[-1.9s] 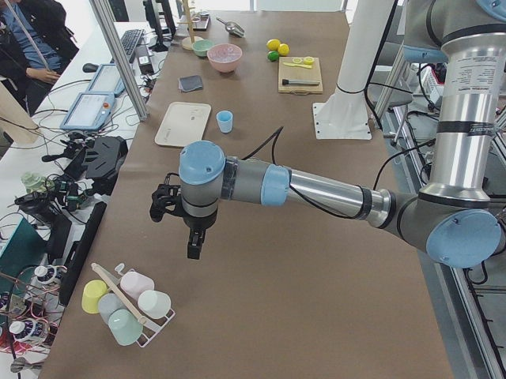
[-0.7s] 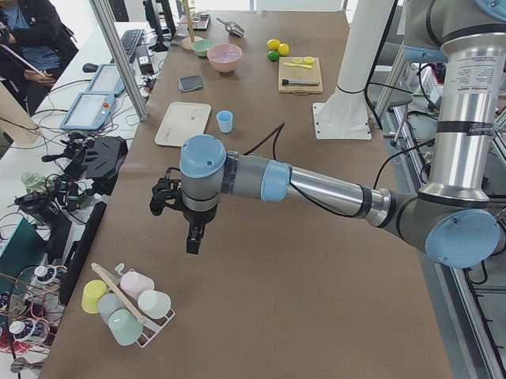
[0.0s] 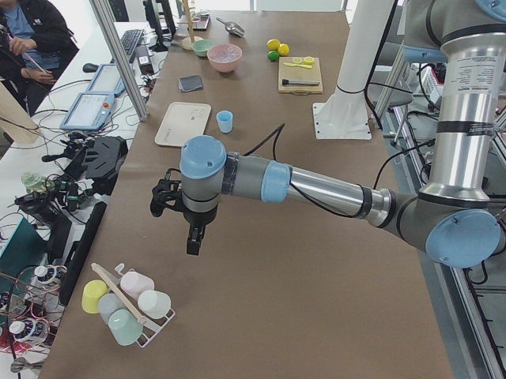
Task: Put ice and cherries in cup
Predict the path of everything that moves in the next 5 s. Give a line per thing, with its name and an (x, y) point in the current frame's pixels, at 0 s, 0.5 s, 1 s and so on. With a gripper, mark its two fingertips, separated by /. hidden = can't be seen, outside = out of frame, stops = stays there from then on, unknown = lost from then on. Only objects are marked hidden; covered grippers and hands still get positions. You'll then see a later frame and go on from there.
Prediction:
clear ice cube: (228, 58) (228, 58) (228, 58) (228, 58) (228, 58) (228, 58) (228, 58) (227, 58) (223, 54) (219, 62) (219, 74)
robot's right gripper: (235, 1)/outside (233, 26)/(227, 19) (230, 42)/(223, 36) (226, 55)/(219, 48) (227, 60)/(220, 54) (227, 61)/(222, 55) (228, 62)/(225, 58) (228, 62)/(226, 60) (223, 57)/(222, 55) (217, 58)/(217, 56) (221, 82)/(221, 80)

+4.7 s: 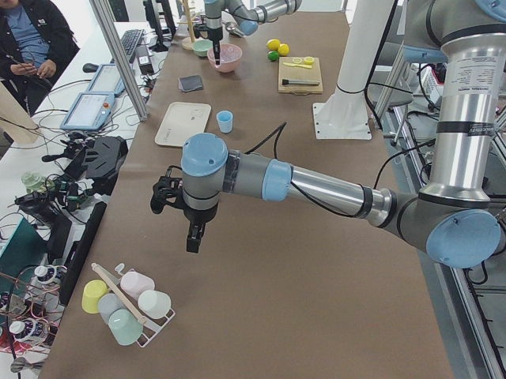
clear ice cube: (217, 65) (220, 80) (223, 95) (225, 111) hidden hidden hidden hidden hidden hidden hidden
robot's right gripper: (218, 66)/(218, 64) (223, 92)/(224, 89) (226, 107)/(227, 104) (226, 110)/(228, 104) (230, 89)/(230, 79) (235, 61)/(231, 51) (236, 57)/(234, 49) (235, 59)/(233, 52) (235, 62)/(234, 55) (234, 65)/(233, 58) (232, 64)/(232, 59)

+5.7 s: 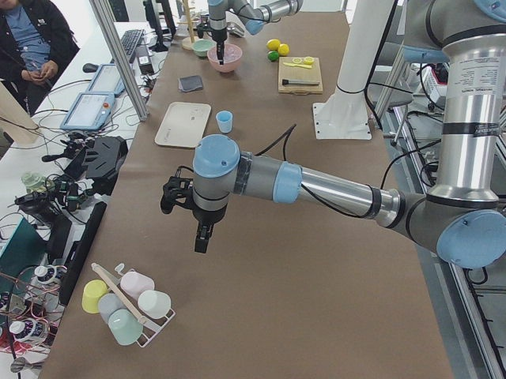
robot's left gripper: (202, 248)/(209, 219) (203, 252)/(210, 222) (205, 257)/(212, 227) (208, 261)/(214, 231) (207, 262)/(214, 232) (198, 247)/(206, 219) (195, 203)/(201, 180) (200, 185)/(205, 167) (214, 198)/(218, 181) (214, 205)/(217, 191) (212, 196)/(213, 192)
robot's right gripper: (222, 67)/(222, 62) (222, 99)/(224, 94) (225, 119)/(228, 114) (224, 119)/(226, 113) (224, 119)/(227, 111) (216, 95)/(219, 86) (208, 48)/(208, 42) (223, 6)/(222, 2) (244, 2)/outside stops

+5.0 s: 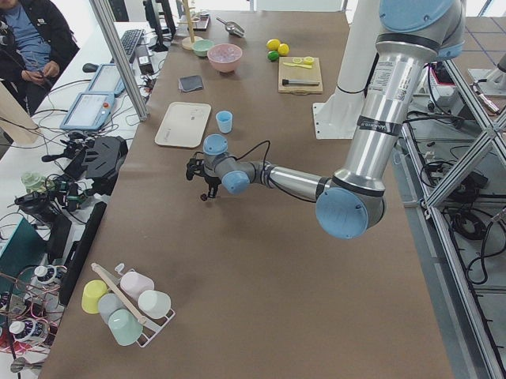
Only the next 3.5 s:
dark red cherries: (207, 197) (204, 164) (206, 133) (216, 122) (225, 113) hidden hidden (224, 119)
robot's left gripper: (213, 197)/(214, 193) (201, 164)/(202, 160) (215, 123)/(215, 119) (228, 113)/(227, 109) (229, 113)/(228, 107) (216, 123)/(215, 107) (185, 168)/(188, 147) (203, 244)/(208, 216)

